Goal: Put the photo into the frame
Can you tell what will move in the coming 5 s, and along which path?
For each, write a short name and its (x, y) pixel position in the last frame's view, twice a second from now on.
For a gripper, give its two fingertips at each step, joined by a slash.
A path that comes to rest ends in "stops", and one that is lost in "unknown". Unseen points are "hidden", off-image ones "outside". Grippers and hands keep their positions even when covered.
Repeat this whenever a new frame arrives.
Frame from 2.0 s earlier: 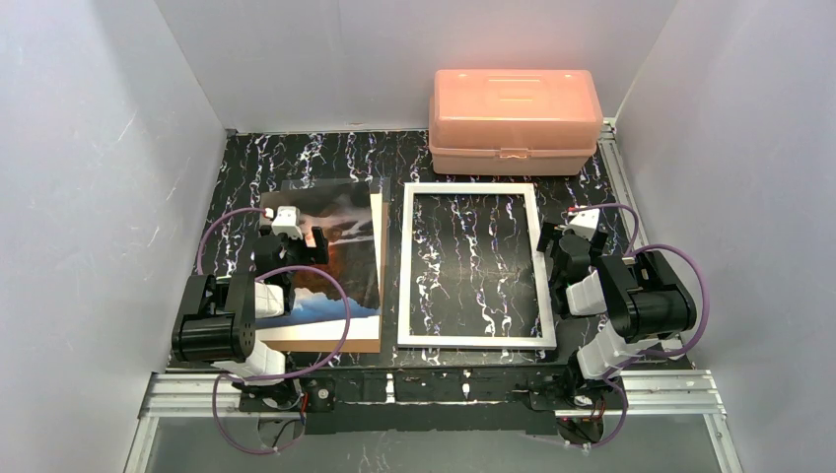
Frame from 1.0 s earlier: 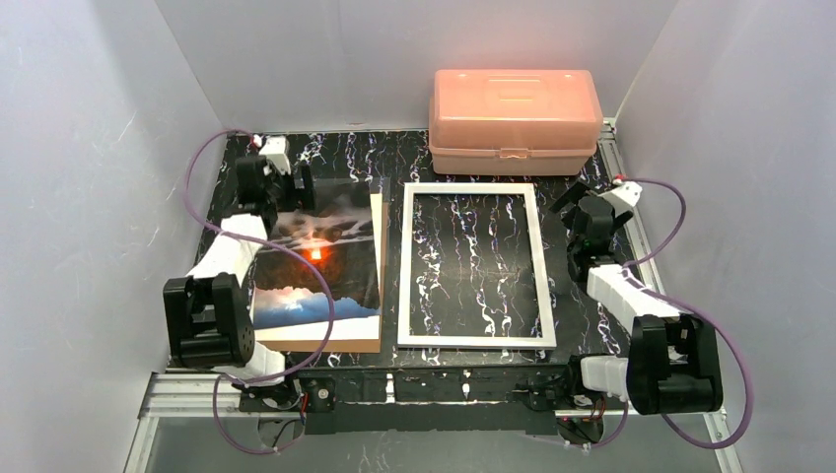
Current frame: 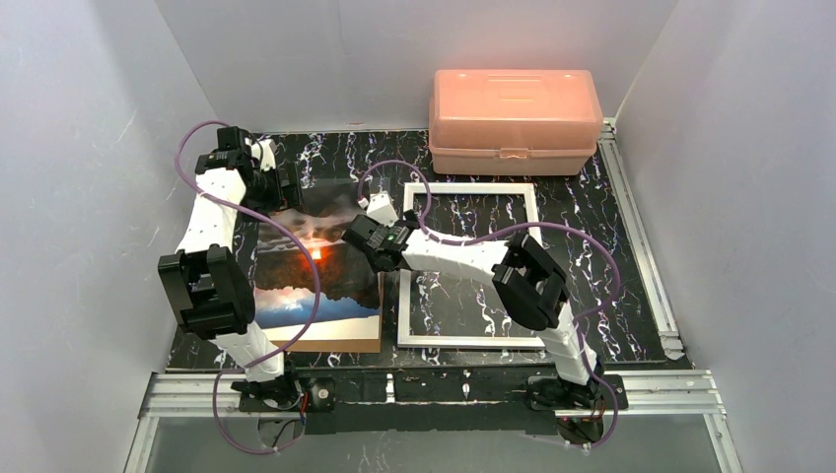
white picture frame: (473, 263) (473, 263) (472, 261) (470, 254) (434, 236) (385, 235) (398, 230) (405, 226) (409, 223) (413, 219) (430, 216)
robot's left gripper: (273, 221)/(306, 209) (273, 216)/(306, 204) (274, 212)/(307, 199) (278, 212)/(310, 198) (289, 219)/(318, 205) (318, 229)/(345, 216) (339, 230)/(368, 219) (351, 222)/(380, 212) (355, 219)/(385, 212) (356, 218)/(387, 211) (344, 217)/(377, 214)
robot's right gripper: (389, 257)/(421, 244) (390, 265)/(419, 254) (397, 259)/(414, 255) (403, 252)/(413, 250) (377, 208)/(388, 208) (377, 140)/(377, 140) (390, 149)/(413, 159) (351, 177)/(388, 181) (351, 221)/(392, 208) (386, 210)/(398, 206) (393, 196)/(408, 194)

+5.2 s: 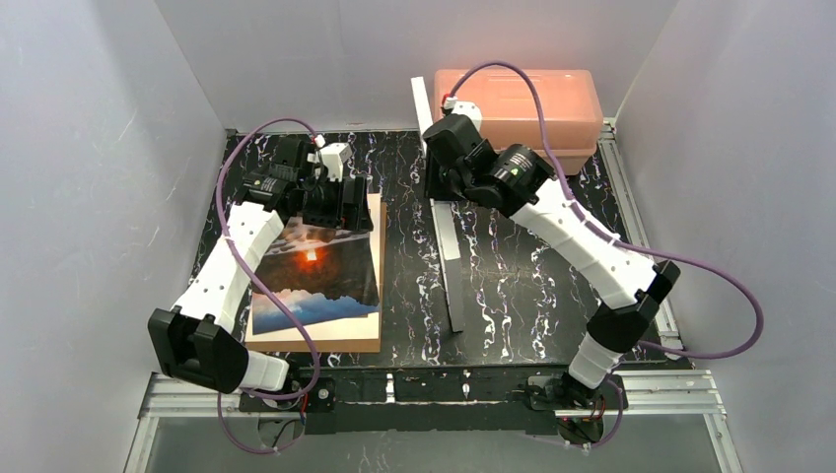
white picture frame: (440, 214) (463, 220) (469, 233) (468, 247) (465, 258) (463, 265) (461, 274) (461, 274) (460, 271) (459, 265) (458, 263)
robot's left gripper: (339, 223)/(372, 224) (332, 215)/(366, 215) (324, 207)/(357, 204) (350, 236)/(380, 234) (378, 252)/(402, 254) (392, 261)/(401, 262) (393, 262)/(398, 262) (392, 262)/(398, 261) (392, 263)/(398, 262) (390, 262)/(396, 262) (331, 209)/(358, 203)
robot's right gripper: (423, 186)/(438, 187) (470, 198)/(482, 203) (485, 217)/(496, 223) (506, 261)/(523, 267) (514, 271)/(530, 276) (515, 278)/(533, 283) (511, 273)/(532, 280) (518, 257)/(547, 270) (503, 246)/(531, 255) (500, 235)/(528, 244) (446, 195)/(479, 200)

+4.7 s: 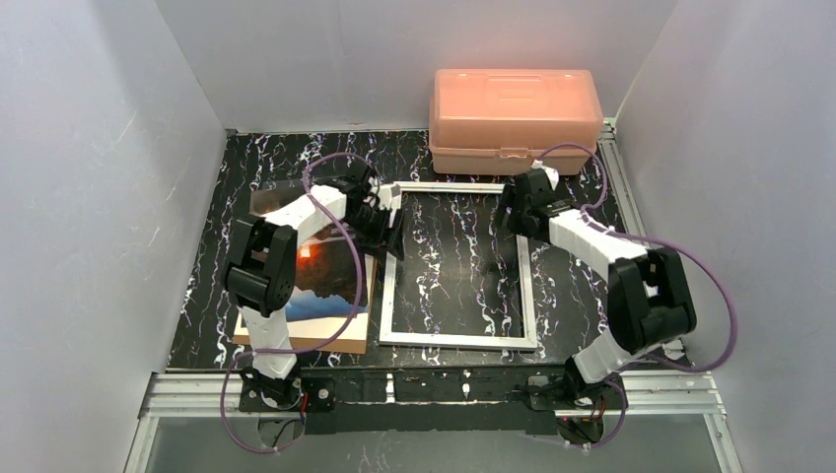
robot's left gripper: (381, 257)/(402, 256) (259, 200)/(290, 191) (227, 256)/(258, 249) (223, 264)/(247, 261) (236, 264)/(243, 263) (240, 264)/(245, 263) (244, 262)/(246, 262) (228, 270)/(236, 268) (239, 271)/(244, 270) (249, 270)/(254, 270) (250, 270)/(254, 270)
robot's right gripper: (499, 222)/(530, 232) (356, 217)/(389, 212) (343, 253)/(373, 247) (356, 250)/(385, 247) (349, 257)/(377, 258) (341, 258)/(368, 263) (354, 257)/(381, 262) (354, 265)/(382, 269) (354, 267)/(382, 272) (355, 267)/(383, 275) (349, 266)/(376, 275)

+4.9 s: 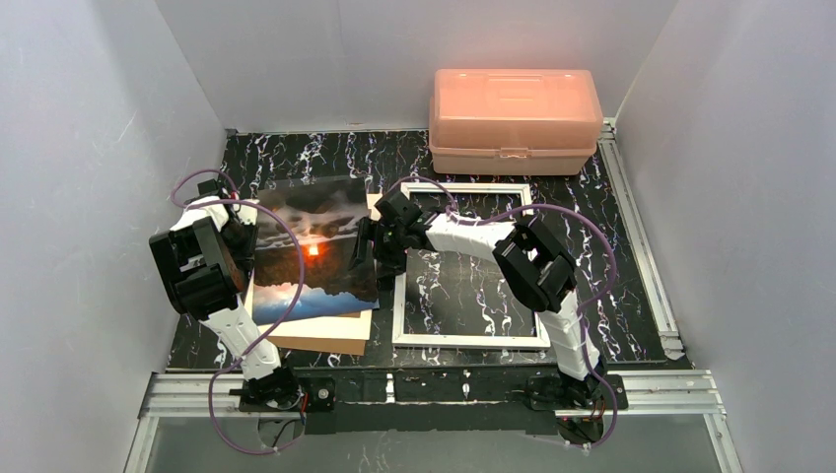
robot's right gripper: (349, 267)/(376, 276) (341, 259)/(366, 271) (333, 250)/(355, 262) (336, 248)/(358, 256) (327, 236)/(343, 245) (344, 250)/(363, 258) (338, 244)/(354, 254) (349, 240)/(359, 248) (354, 238)/(362, 245) (361, 236)/(364, 238) (363, 237)/(372, 240)

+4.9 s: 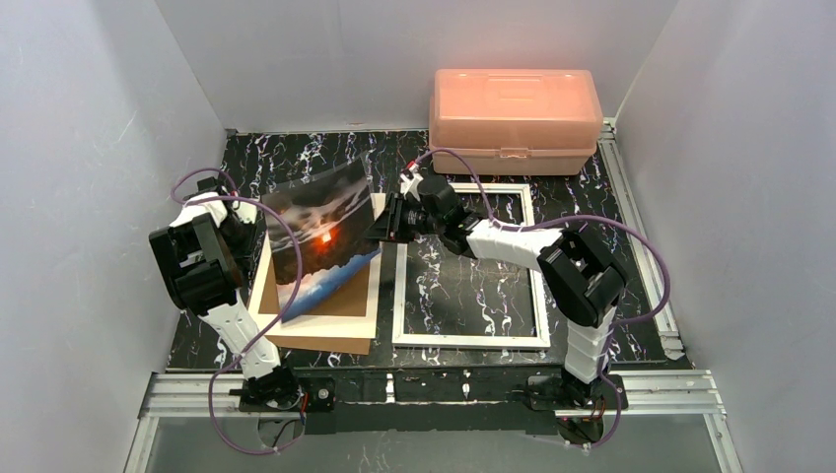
clear glazing sheet: (327, 231) (321, 236) (321, 235) (320, 234) (320, 233) (321, 233) (326, 231) (338, 221) (339, 220) (337, 231) (345, 230)
robot's right gripper: (364, 234)/(370, 236) (362, 245)/(377, 252) (373, 245)/(380, 251) (373, 244)/(377, 247) (374, 240)/(376, 242) (376, 242)/(377, 243) (379, 236)/(379, 236) (383, 217)/(383, 217) (381, 212)/(381, 212) (373, 239)/(374, 238) (388, 222)/(388, 222)

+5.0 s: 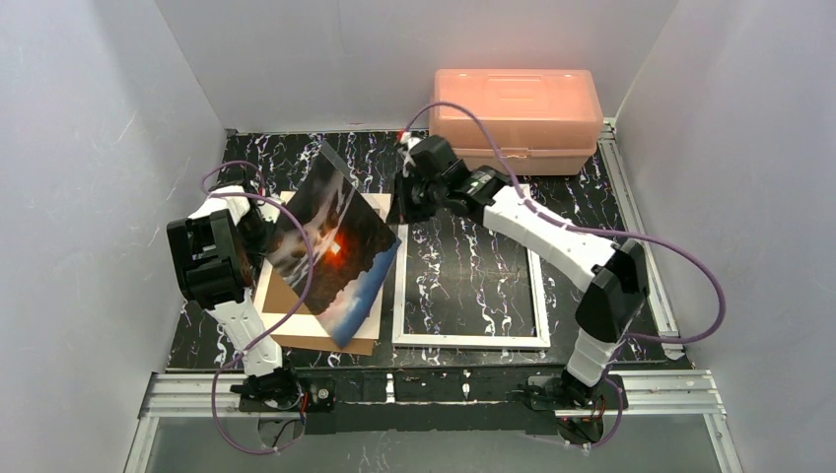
sunset photo: (333, 248) (328, 267) (330, 271) (328, 272) (327, 274) (325, 273) (324, 272) (320, 268) (316, 263) stops
clear glazing sheet: (345, 230) (359, 218) (405, 210) (420, 215) (425, 217) (430, 215) (434, 215) (435, 216) (434, 216) (428, 204) (420, 193)
robot's left gripper: (258, 266)/(262, 267) (263, 254)/(267, 255) (277, 250)/(282, 251) (308, 232)/(333, 233) (344, 280)/(363, 303) (358, 292)/(369, 327) (364, 291)/(379, 325) (356, 287)/(372, 320) (326, 275)/(350, 304) (357, 236)/(380, 270) (388, 217)/(412, 256)
robot's right gripper: (388, 220)/(388, 220) (388, 199)/(388, 199) (450, 170)/(450, 170) (469, 196)/(469, 196) (463, 179)/(463, 179) (472, 175)/(472, 175) (478, 176)/(478, 176) (479, 176)/(479, 176) (474, 180)/(474, 180) (466, 161)/(466, 161) (452, 159)/(452, 159)

